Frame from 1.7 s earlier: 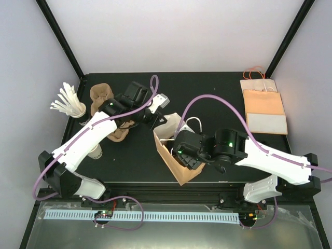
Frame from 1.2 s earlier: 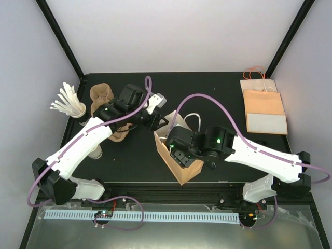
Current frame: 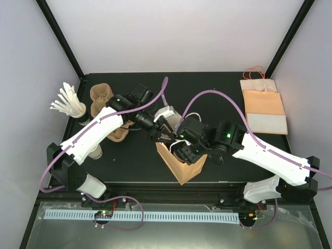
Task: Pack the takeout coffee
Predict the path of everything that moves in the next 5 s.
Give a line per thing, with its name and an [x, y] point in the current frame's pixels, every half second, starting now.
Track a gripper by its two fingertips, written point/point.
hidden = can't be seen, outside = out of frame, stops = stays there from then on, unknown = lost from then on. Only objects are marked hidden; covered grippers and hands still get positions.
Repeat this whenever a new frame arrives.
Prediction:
brown paper bag with white handles: [181, 147] [181, 147] [182, 147] [182, 147] [182, 147] [180, 148] [177, 150] [172, 155] [168, 156] [165, 155] [162, 154]
robot's left gripper: [174, 135]/[174, 142] [174, 139]/[172, 145] [171, 144]/[169, 149] [170, 137]/[170, 147] [177, 136]/[177, 142] [178, 137]/[178, 142] [177, 142]/[177, 142] [168, 151]/[168, 152] [166, 155]/[166, 156] [166, 156]/[165, 159] [165, 156]/[164, 159]
robot's right gripper: [181, 154]/[193, 143] [186, 153]/[199, 143] [183, 155]/[195, 144] [181, 155]/[193, 144] [181, 155]/[193, 145] [180, 155]/[192, 145] [181, 155]/[193, 145] [178, 155]/[191, 145] [172, 157]/[184, 147] [167, 161]/[178, 149] [166, 162]/[175, 149]

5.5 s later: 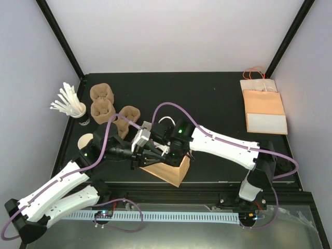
brown paper bag with white handles: [163, 154] [162, 154] [161, 154] [161, 154] [162, 147] [166, 146] [170, 151] [172, 154] [170, 153] [168, 151] [167, 151]
coffee cup with black lid: hidden hidden [155, 153] [155, 153] [157, 142] hidden hidden hidden hidden hidden hidden
robot's left gripper: [165, 156]/[164, 159] [155, 137]/[158, 152] [129, 125]/[145, 134] [130, 129]/[146, 136] [143, 131]/[144, 132] [148, 131]/[148, 131] [149, 140]/[149, 140] [150, 146]/[151, 147] [142, 143]/[143, 143] [135, 140]/[137, 141] [133, 141]/[144, 146]
robot's right gripper: [170, 167]/[178, 154] [169, 166]/[177, 153] [170, 167]/[178, 154] [170, 167]/[178, 154] [171, 163]/[180, 150] [173, 162]/[182, 148] [175, 165]/[184, 151] [182, 166]/[190, 153] [178, 166]/[185, 153] [167, 161]/[174, 148] [169, 161]/[177, 147]

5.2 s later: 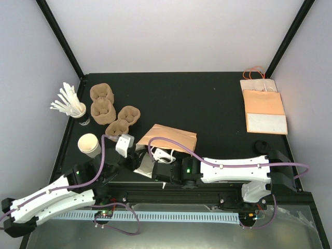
robot's left gripper: [136, 145]/[146, 150] [141, 149]/[142, 149] [142, 150]/[142, 150] [142, 150]/[143, 150] [145, 149]/[145, 150] stops
robot's right gripper: [171, 162]/[178, 148] [175, 161]/[181, 148] [174, 156]/[181, 143] [174, 155]/[181, 142] [178, 155]/[184, 142] [178, 155]/[184, 142] [181, 157]/[185, 144] [180, 155]/[186, 142] stops

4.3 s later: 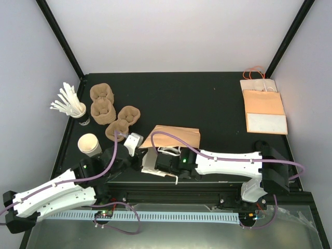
brown paper bag with white handles: [171, 151] [171, 151] [171, 148] [169, 140] [162, 131] [162, 130] [157, 128] [154, 126] [152, 125] stops
coffee cup with black lid: hidden hidden [160, 147] [160, 142] [154, 135] [153, 133] [149, 131] [147, 129] [146, 129] stops
coffee cup with black lid: hidden hidden hidden hidden [171, 137] [170, 134] [167, 132] [165, 130] [163, 128] stops
robot's left gripper: [147, 149]/[147, 149] [147, 149]/[147, 150] [147, 145]/[148, 145] [148, 135]/[149, 135] [139, 126]/[154, 124] [128, 112]/[145, 112] [127, 115]/[145, 115] [124, 114]/[142, 114] [121, 116]/[139, 116] stops
robot's right gripper: [183, 155]/[188, 142] [183, 156]/[188, 143] [181, 152]/[186, 139] [178, 146]/[184, 133] [171, 140]/[177, 127] [170, 139]/[176, 127] [167, 138]/[173, 126] [163, 136]/[169, 124] [163, 136]/[168, 124] [161, 134]/[168, 122] [160, 135]/[170, 120]

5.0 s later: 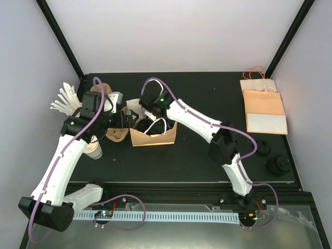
coffee cup with black lid: [163, 127] [171, 130] stops
white wrapped straw: [72, 103] [72, 103] [72, 103] hidden hidden [72, 103] [72, 103] [64, 88] [74, 76] [123, 92] [134, 101]
robot's left gripper: [120, 117]/[138, 116] [123, 117]/[139, 117] [121, 110]/[139, 111] [79, 95]/[102, 91] [77, 93]/[87, 88] [69, 92]/[79, 86] [75, 94]/[78, 93] [66, 81]/[66, 81] [65, 61]/[65, 61] [103, 89]/[103, 89] [110, 96]/[111, 96]
robot's right gripper: [160, 135]/[170, 120] [159, 132]/[171, 115] [153, 110]/[169, 93] [165, 95]/[186, 80] [203, 120]/[223, 108] [202, 126]/[221, 114] [198, 125]/[218, 113] [197, 126]/[216, 113] [194, 127]/[213, 114] [192, 128]/[211, 116] [189, 131]/[207, 119]

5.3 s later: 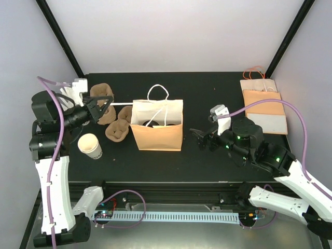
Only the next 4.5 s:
white wrapped straw: [133, 103] [133, 117] [133, 125] stops
white wrapped straw: hidden hidden hidden [67, 110] [67, 110] [67, 110] [66, 110] [65, 109] [61, 71] [118, 103]
robot's left gripper: [111, 98]/[112, 98] [106, 97]/[120, 98] [54, 102]/[75, 89] [40, 135]/[47, 118] [46, 129]/[49, 117] [53, 122]/[57, 114] [49, 113]/[49, 112] [46, 99]/[46, 98] [44, 69]/[44, 69] [106, 99]/[106, 99]
robot's right gripper: [190, 130]/[209, 118] [189, 130]/[209, 118] [189, 131]/[208, 118] [185, 132]/[203, 119] [183, 132]/[201, 118] [180, 133]/[196, 118] [180, 133]/[197, 118] [180, 134]/[196, 119] [185, 131]/[203, 117] [202, 115]/[224, 107]

